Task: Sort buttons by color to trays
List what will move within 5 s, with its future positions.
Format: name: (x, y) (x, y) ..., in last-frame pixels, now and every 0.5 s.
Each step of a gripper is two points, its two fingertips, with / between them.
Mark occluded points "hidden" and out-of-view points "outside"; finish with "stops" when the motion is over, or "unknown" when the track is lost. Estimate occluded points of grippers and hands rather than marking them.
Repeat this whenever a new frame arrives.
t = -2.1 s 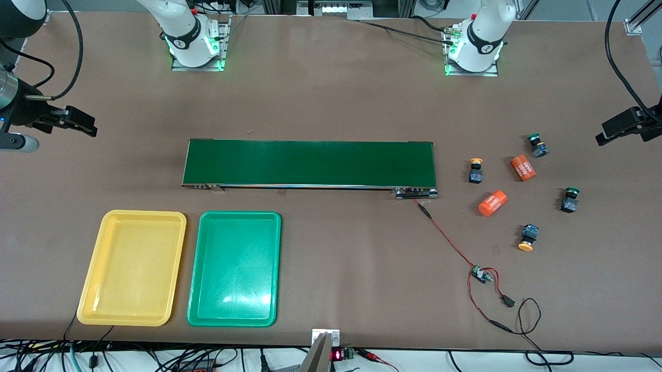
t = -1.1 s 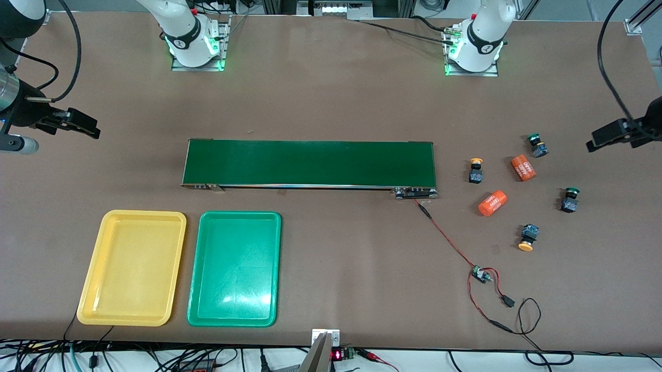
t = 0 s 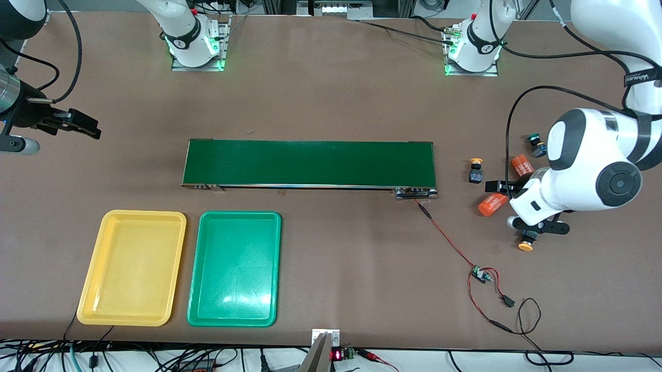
orange cylinder: (492, 203) (492, 203) (492, 203) (492, 203) (492, 203) (490, 203) (487, 201) (446, 183) (424, 166) (412, 156) (410, 160)
robot's left gripper: (489, 189)/(521, 192) (482, 190)/(510, 202) (484, 188)/(506, 205) (483, 195)/(501, 216) (480, 190)/(497, 211) (482, 190)/(494, 208) (484, 194)/(492, 207) (445, 174)/(451, 188) (424, 154)/(427, 169) (411, 145)/(412, 160) (412, 155)/(411, 169)

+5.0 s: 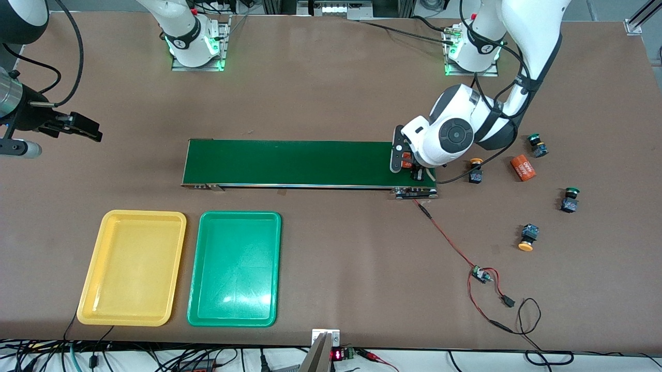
orange cylinder: (410, 160) (408, 162) (406, 164) (403, 165) (398, 165) (392, 165) (386, 165) (380, 165) (374, 165) (368, 165) (362, 165)
robot's left gripper: (412, 155)/(411, 169) (412, 156)/(410, 170) (413, 156)/(411, 174) (436, 160)/(438, 190) (498, 177)/(509, 204) (501, 172)/(521, 193) (488, 175)/(513, 185) (473, 176)/(497, 183) (461, 170)/(485, 177) (460, 167)/(480, 173) (464, 169)/(474, 172)

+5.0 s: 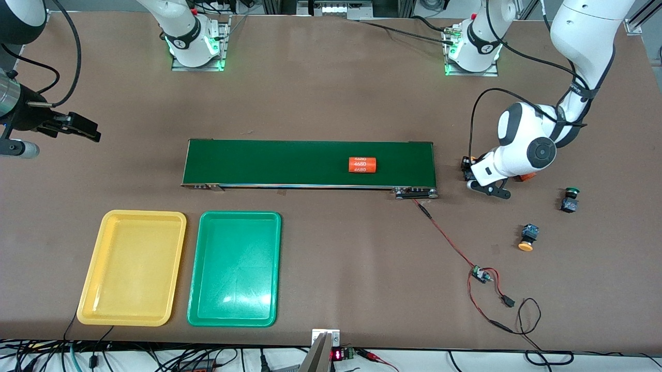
orange cylinder: (362, 165) (356, 165) (350, 164) (344, 164) (338, 164) (331, 164) (325, 164) (320, 164) (313, 164) (307, 164) (301, 164)
yellow push button: (474, 169) (475, 170) hidden hidden hidden hidden hidden (402, 164) (396, 164) (391, 164) (384, 164)
robot's left gripper: (464, 169)/(474, 172) (467, 170)/(478, 174) (441, 162)/(452, 166) (423, 160)/(434, 164) (412, 165)/(423, 170) (407, 163)/(418, 168) (416, 174)/(441, 184) (480, 197)/(508, 201) (521, 213)/(548, 219) (517, 219)/(542, 229) (514, 221)/(536, 232)

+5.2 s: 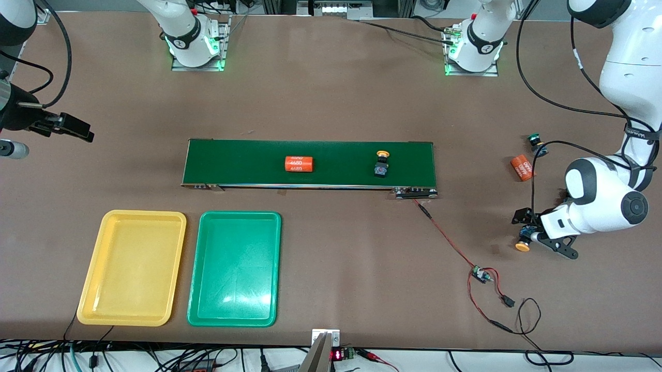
orange cylinder: (299, 164) (293, 164) (287, 163) (281, 163) (275, 163) (269, 163) (263, 163) (258, 163) (252, 163) (246, 163) (240, 163)
yellow push button: (382, 163) (375, 163) (370, 163) (364, 163) (358, 163) (352, 163) (346, 163) (341, 163) (335, 163) (329, 162) (323, 162)
yellow push button: (525, 239) (524, 239) (521, 238) (502, 225) (483, 211) (463, 197) (446, 183) (430, 177) (422, 173) (414, 168) (411, 166)
robot's left gripper: (514, 222)/(534, 232) (512, 223)/(535, 237) (513, 227)/(536, 242) (517, 234)/(528, 241) (500, 216)/(510, 223) (457, 190)/(469, 195) (437, 176)/(449, 178) (421, 172)/(433, 173) (412, 166)/(424, 168) (405, 162)/(417, 164) (404, 162)/(416, 164)
robot's right gripper: (51, 133)/(90, 138) (46, 133)/(84, 137) (52, 123)/(90, 126) (95, 115)/(129, 119) (135, 114)/(169, 121) (162, 122)/(194, 130) (184, 129)/(215, 137) (194, 130)/(224, 140) (210, 136)/(241, 143) (222, 141)/(253, 144) (242, 144)/(272, 145)

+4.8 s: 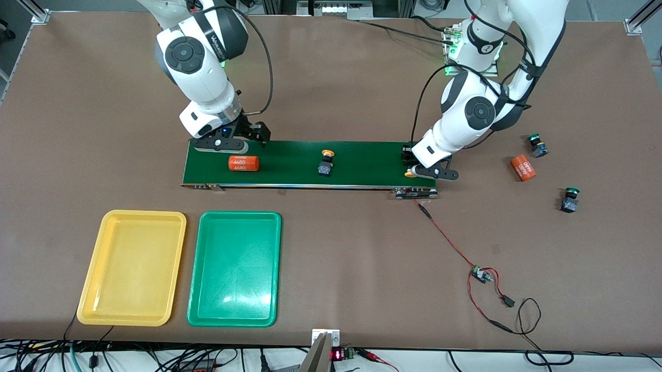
orange cylinder: (243, 163) (237, 163) (230, 163) (224, 163) (217, 163) (211, 162) (205, 162) (199, 162) (194, 162) (187, 162) (175, 164)
yellow push button: (326, 162) (320, 162) (313, 162) (307, 162) (300, 162) (294, 162) (289, 161) (284, 161) (280, 161) (272, 166) (232, 173)
yellow push button: (412, 166) (411, 165) (403, 165) (397, 165) (390, 165) (384, 164) (378, 164) (372, 164) (367, 164) (360, 164) (353, 164)
orange cylinder: (522, 167) (522, 167) (522, 167) (522, 167) (522, 167) (522, 167) (522, 167) (520, 167) (510, 167) (478, 164) (459, 165)
robot's left gripper: (404, 162)/(416, 164) (404, 164)/(423, 167) (464, 185)/(490, 186) (503, 183)/(525, 178) (509, 170)/(529, 162) (513, 167)/(531, 157) (513, 171)/(531, 160) (510, 167)/(522, 162) (499, 163)/(512, 161) (455, 150)/(470, 154) (457, 152)/(467, 163)
robot's right gripper: (231, 144)/(262, 146) (250, 146)/(279, 146) (255, 151)/(285, 151) (255, 154)/(284, 156) (258, 154)/(287, 156) (260, 156)/(288, 159) (262, 160)/(290, 163) (260, 162)/(287, 165) (260, 166)/(283, 169) (261, 175)/(273, 177) (225, 184)/(238, 186)

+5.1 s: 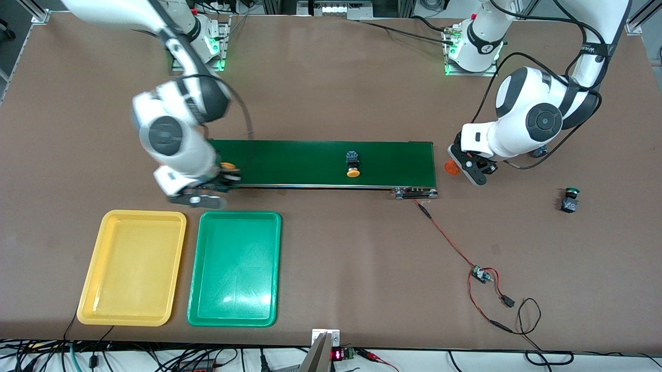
orange cylinder: (174, 164) (155, 166) stops
yellow push button: (227, 174) (128, 178) (92, 188) (99, 209) (105, 222) (110, 229) stops
yellow push button: (353, 164) (347, 164) (340, 164) (333, 164) (326, 164) (320, 163) (313, 163) (307, 163) (300, 163) (294, 163) (290, 163)
orange cylinder: (458, 165) (427, 163) (409, 155) (411, 158) (411, 160) (408, 162) (402, 162) (396, 162) (389, 162) (383, 162) (379, 162)
robot's left gripper: (456, 153)/(466, 164) (431, 157)/(435, 171) (415, 149)/(416, 163) (420, 152)/(420, 166) (420, 154)/(420, 168) (422, 155)/(423, 178) (477, 173)/(489, 200) (525, 174)/(543, 198) (541, 163)/(568, 173) (533, 161)/(559, 160) (532, 154)/(556, 150)
robot's right gripper: (215, 185)/(228, 187) (119, 186)/(135, 186) (84, 196)/(99, 196) (95, 219)/(109, 220) (103, 230)/(116, 230) (102, 236)/(114, 235) (97, 235)/(122, 235) (103, 229)/(127, 231) (101, 208)/(128, 210) (96, 177)/(126, 180) (106, 152)/(137, 156)

